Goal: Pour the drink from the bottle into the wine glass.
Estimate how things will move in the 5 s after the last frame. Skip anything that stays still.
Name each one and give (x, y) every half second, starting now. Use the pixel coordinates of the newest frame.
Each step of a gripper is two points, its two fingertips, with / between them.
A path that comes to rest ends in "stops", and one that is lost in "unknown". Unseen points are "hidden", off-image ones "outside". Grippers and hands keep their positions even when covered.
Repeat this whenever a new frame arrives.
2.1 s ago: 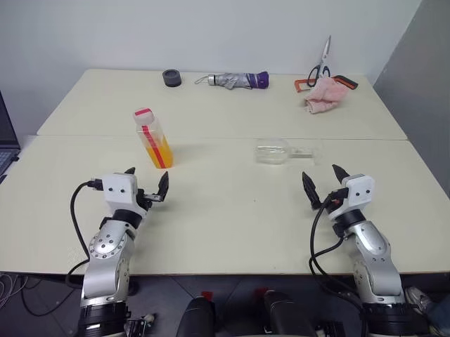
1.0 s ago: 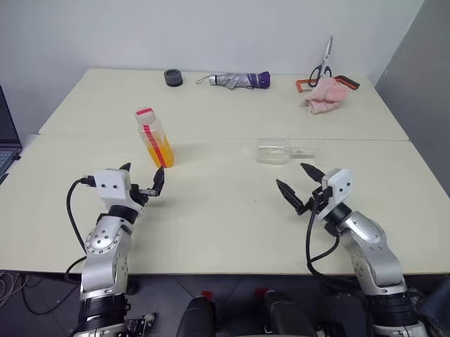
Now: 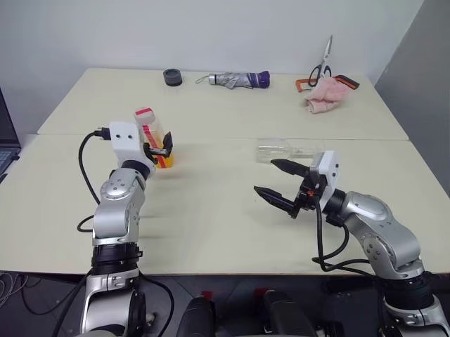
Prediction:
clear bottle of orange drink: (155, 140) (155, 140) (155, 140) (156, 140) (169, 144) (195, 156) (221, 168) (239, 177) (246, 179) (252, 182) (256, 182)
white bottle cap with red stripe: (144, 116) (144, 116) (144, 116) (147, 115) (163, 119) (191, 131) (219, 144) (240, 153) (248, 157) (256, 160) (259, 160)
left gripper: (138, 130)/(170, 132) (138, 126)/(170, 128) (139, 124)/(171, 127) (143, 123)/(170, 125) (158, 127)/(177, 129) (186, 137)/(205, 144) (214, 147)/(233, 159) (239, 156)/(253, 171) (247, 159)/(260, 175) (256, 162)/(266, 180) (259, 163)/(269, 180)
right gripper: (254, 187)/(270, 161) (250, 186)/(266, 161) (248, 185)/(264, 159) (247, 186)/(263, 160) (251, 185)/(268, 160) (263, 184)/(282, 159) (275, 183)/(295, 159) (268, 176)/(288, 154) (256, 170)/(271, 151) (243, 163)/(255, 148) (245, 162)/(261, 146)

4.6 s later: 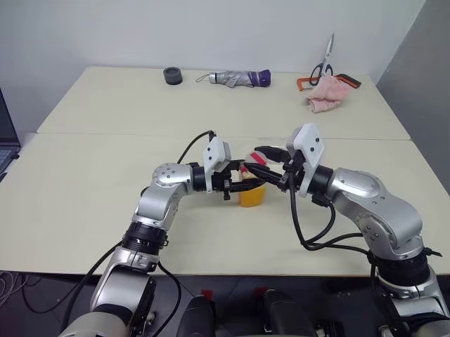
clear bottle of orange drink: (252, 182) (257, 182) (261, 183) (262, 182) (262, 181) (263, 181) (263, 180) (265, 178) stops
white bottle cap with red stripe: (256, 160) (260, 160) (264, 160) (267, 159) (267, 159) (267, 159) (267, 157) (270, 154) stops
left gripper: (256, 162)/(266, 180) (260, 163)/(270, 181) (265, 163)/(274, 181) (266, 163)/(275, 181) (266, 163)/(275, 182) (267, 163)/(274, 182) (266, 160)/(273, 181) (268, 157)/(277, 177) (271, 154)/(281, 174) (271, 156)/(280, 176) (270, 158)/(279, 178)
right gripper: (243, 163)/(255, 148) (245, 162)/(263, 145) (247, 161)/(272, 142) (246, 160)/(271, 143) (249, 158)/(265, 145) (257, 168)/(265, 148) (261, 170)/(276, 145) (253, 156)/(280, 138) (251, 154)/(277, 140) (253, 154)/(272, 142) (259, 161)/(270, 144)

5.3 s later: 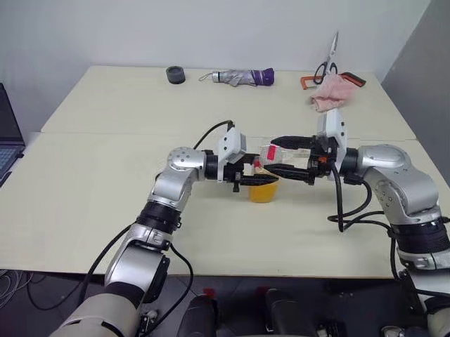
right gripper: (264, 166)/(270, 142) (260, 162)/(277, 136) (258, 159)/(284, 133) (261, 161)/(286, 136) (263, 164)/(288, 138) (265, 164)/(290, 137) (266, 164)/(292, 138) (271, 163)/(297, 137) (276, 170)/(300, 142) (278, 174)/(300, 146) (266, 166)/(286, 139)

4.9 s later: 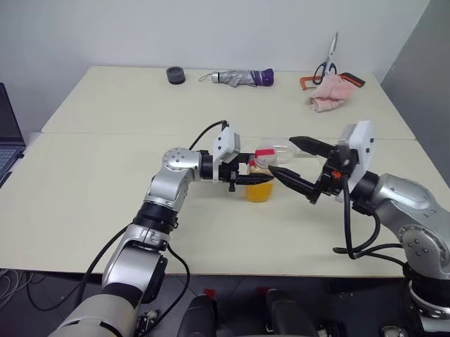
clear bottle of orange drink: (261, 177) (262, 178) (263, 178) (262, 177) (263, 177) (260, 176) (247, 169) (201, 146) (153, 140) (145, 138) (144, 138)
white bottle cap with red stripe: (265, 155) (266, 155) (267, 154) (267, 149) (284, 153) (331, 196) (329, 207) hidden hidden hidden hidden
left gripper: (264, 157)/(274, 177) (265, 157)/(274, 178) (266, 157)/(276, 178) (266, 156)/(276, 176) (266, 158)/(276, 178) (263, 157)/(273, 177) (248, 149)/(260, 167) (193, 128)/(211, 137) (142, 123)/(162, 126) (132, 124)/(152, 127) (124, 137)/(151, 142)
right gripper: (268, 166)/(289, 139) (257, 166)/(276, 138) (255, 162)/(271, 142) (253, 155)/(270, 139) (271, 157)/(289, 144) (319, 198)/(339, 190) (304, 210)/(326, 196) (249, 193)/(266, 166) (215, 178)/(231, 148) (206, 174)/(225, 146) (219, 183)/(237, 156)

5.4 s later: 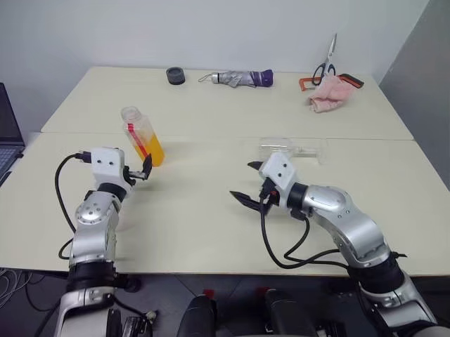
clear wine glass: (286, 152) (286, 152) (286, 151) (285, 150) (254, 144) (215, 137) (217, 144) (218, 147) (219, 147) stops
left gripper: (118, 148)/(150, 154) (167, 160)/(192, 177) (204, 167)/(220, 191) (214, 167)/(228, 193) (198, 163)/(215, 187) (176, 159)/(198, 180) (175, 157)/(196, 179) (173, 150)/(194, 173) (174, 143)/(196, 166) (171, 147)/(195, 167) (147, 156)/(175, 169)
right gripper: (229, 191)/(247, 164) (295, 174)/(303, 147) (301, 164)/(302, 139) (298, 154)/(299, 142) (261, 152)/(264, 145) (214, 152)/(221, 149) (214, 158)/(222, 155) (208, 167)/(224, 158) (212, 178)/(232, 164) (229, 193)/(247, 175) (241, 211)/(255, 185)

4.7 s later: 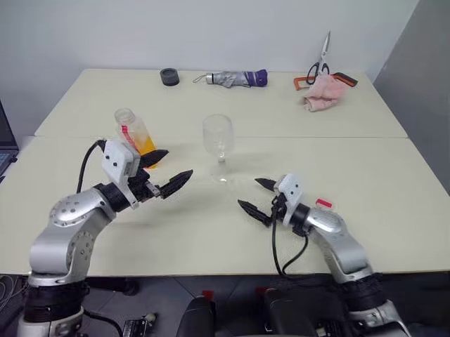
clear bottle of orange drink: (137, 140) (143, 138) (143, 138) (143, 138) (143, 137) (157, 135) (179, 112) (189, 100) (193, 99) (197, 99) (196, 92)
left gripper: (169, 151)/(193, 170) (133, 159)/(162, 168) (126, 147)/(157, 154) (123, 133)/(154, 140) (130, 127)/(152, 132) (146, 126)/(165, 131) (174, 102)/(193, 113) (188, 87)/(201, 107) (196, 88)/(200, 110) (203, 89)/(200, 114) (204, 83)/(198, 107)
right gripper: (238, 200)/(255, 179) (243, 219)/(255, 189) (240, 215)/(253, 184) (238, 213)/(251, 182) (237, 212)/(250, 180) (241, 201)/(256, 169) (241, 172)/(263, 143) (241, 163)/(265, 136) (241, 163)/(265, 136) (240, 163)/(264, 136) (252, 169)/(274, 142)

